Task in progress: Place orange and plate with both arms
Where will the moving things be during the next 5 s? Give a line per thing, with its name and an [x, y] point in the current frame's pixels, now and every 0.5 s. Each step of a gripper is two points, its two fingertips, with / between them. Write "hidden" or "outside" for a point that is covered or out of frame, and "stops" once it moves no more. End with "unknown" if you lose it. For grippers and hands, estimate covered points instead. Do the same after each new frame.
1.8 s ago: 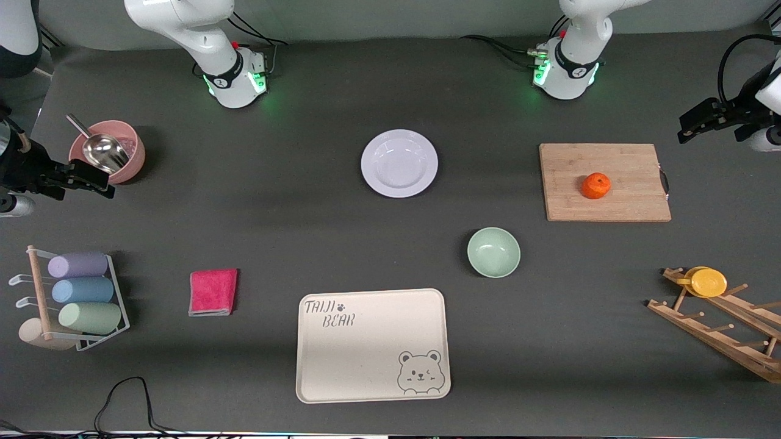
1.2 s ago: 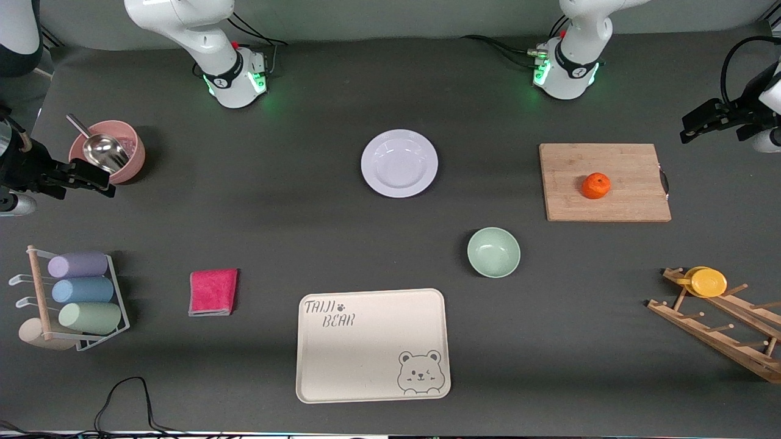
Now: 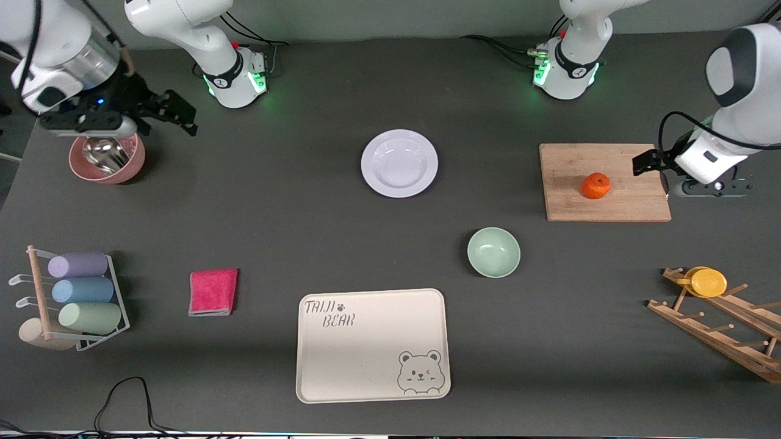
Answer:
orange: [596, 185] [596, 185] [596, 185] [594, 186] [592, 186] [575, 165] [552, 136] [462, 123] [413, 150] hidden hidden
robot's left gripper: [636, 172]/[676, 171] [611, 183]/[646, 182] [592, 182]/[624, 179] [577, 187]/[607, 184] [578, 189]/[600, 187] [584, 175]/[609, 174] [540, 136]/[569, 134] [445, 123]/[471, 117] [398, 152]/[420, 144] [396, 172]/[415, 164] [387, 174]/[412, 165]
robot's right gripper: [152, 131]/[195, 132] [196, 105]/[238, 105] [226, 112]/[262, 105] [270, 132]/[293, 117] [293, 150]/[304, 134] [309, 164]/[317, 149] [311, 169]/[319, 156] [316, 166]/[322, 152] [318, 166]/[323, 152] stops

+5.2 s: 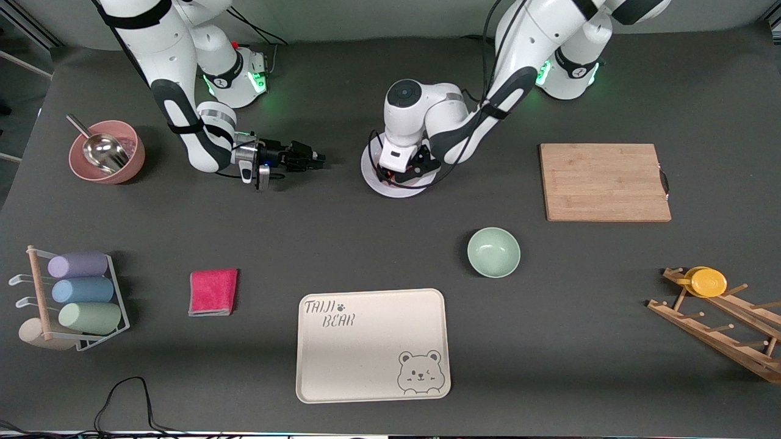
orange: hidden [399, 169] [399, 169] [399, 169] [399, 170] [401, 171] [400, 179] [383, 197] [376, 257] [378, 327] [379, 344]
white plate: [399, 163] [399, 163] [399, 163] [399, 163] [399, 163] [401, 163] [400, 171] [383, 189] [377, 249] [379, 318] [381, 336]
robot's left gripper: [389, 180]/[416, 169] [423, 193]/[456, 183] [491, 205]/[535, 201] [587, 204]/[635, 204] [668, 189]/[718, 188] [664, 185]/[715, 184] [679, 180]/[726, 176] [679, 180]/[726, 176] [675, 185]/[723, 181] stops
robot's right gripper: [323, 164]/[325, 158] [324, 169]/[326, 163] [338, 172]/[340, 167] [360, 172]/[363, 166] [368, 174]/[371, 168] [371, 172]/[372, 172] [369, 179]/[369, 178] [346, 189]/[346, 189] [342, 254]/[342, 253] [340, 324]/[341, 324] [343, 341]/[343, 341]

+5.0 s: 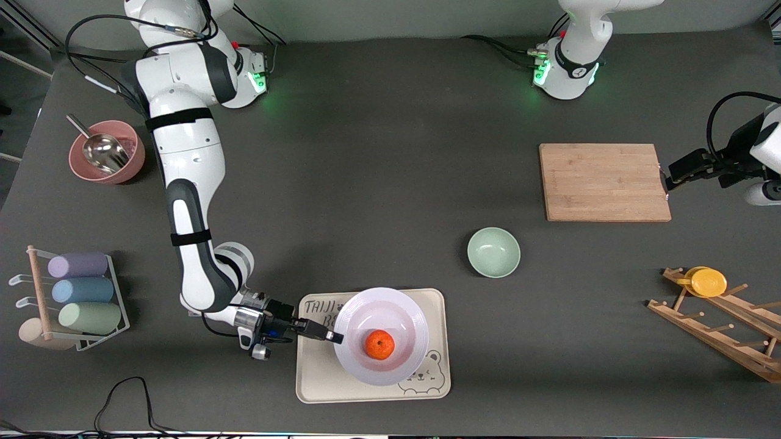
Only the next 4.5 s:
robot's right gripper: [343, 340]/[343, 340] [347, 335]/[347, 335] [346, 332]/[347, 332] [342, 330]/[346, 329] [327, 333]/[334, 332] [280, 332]/[291, 330] [176, 294]/[203, 283] [68, 221]/[110, 211] [64, 193]/[110, 187] [64, 186]/[109, 181]

